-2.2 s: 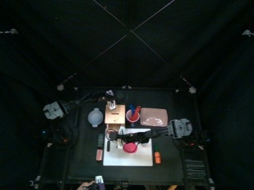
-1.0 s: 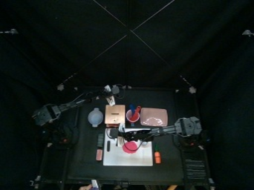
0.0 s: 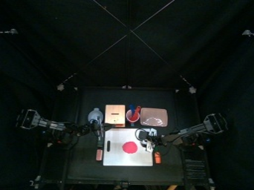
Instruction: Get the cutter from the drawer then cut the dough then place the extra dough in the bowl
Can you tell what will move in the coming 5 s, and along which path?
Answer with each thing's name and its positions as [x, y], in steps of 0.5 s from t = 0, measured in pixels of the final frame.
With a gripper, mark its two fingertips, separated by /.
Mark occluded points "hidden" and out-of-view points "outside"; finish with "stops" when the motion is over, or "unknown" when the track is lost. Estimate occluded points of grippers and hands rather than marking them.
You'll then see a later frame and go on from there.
left gripper: [115, 125]/[115, 126] [115, 126]/[115, 126] [117, 129]/[117, 130] [119, 133]/[119, 134] [120, 134]/[120, 135] [120, 135]/[120, 136] [122, 138]/[122, 141] [126, 143]/[127, 148] [129, 145]/[129, 150] stops
right gripper: [142, 142]/[142, 143] [142, 142]/[142, 143] [136, 143]/[136, 145] [130, 145]/[130, 147] [129, 147]/[129, 148] [129, 146]/[129, 149] [131, 145]/[131, 152] [133, 145]/[134, 153] [134, 144]/[135, 150] stops

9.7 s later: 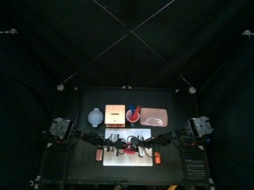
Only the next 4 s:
right gripper: [131, 147]/[131, 148] [130, 146]/[131, 147] [130, 145]/[130, 146] [129, 144]/[130, 147] [129, 143]/[130, 148] [131, 141]/[131, 148] [131, 140]/[132, 148] [130, 141]/[131, 149] [130, 142]/[130, 148]

